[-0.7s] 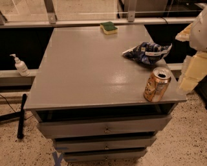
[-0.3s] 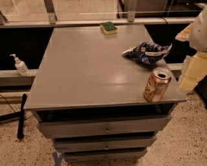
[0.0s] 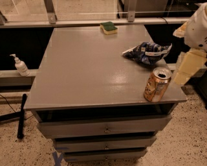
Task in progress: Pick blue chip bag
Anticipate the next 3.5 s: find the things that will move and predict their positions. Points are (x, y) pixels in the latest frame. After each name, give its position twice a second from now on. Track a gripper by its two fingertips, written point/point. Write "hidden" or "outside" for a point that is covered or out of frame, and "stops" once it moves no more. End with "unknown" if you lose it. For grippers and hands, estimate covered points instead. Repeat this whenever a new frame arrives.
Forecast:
blue chip bag: (147, 53) (147, 53) (147, 53) (147, 53) (147, 53) (141, 53) (130, 53) (119, 50)
robot gripper with yellow fingers: (176, 85)/(174, 75) (156, 66)/(154, 59) (145, 58)/(144, 51) (140, 57)/(141, 50) (140, 60)/(141, 51) (138, 56)/(138, 50) (130, 54)/(130, 50) (120, 49)/(121, 46)

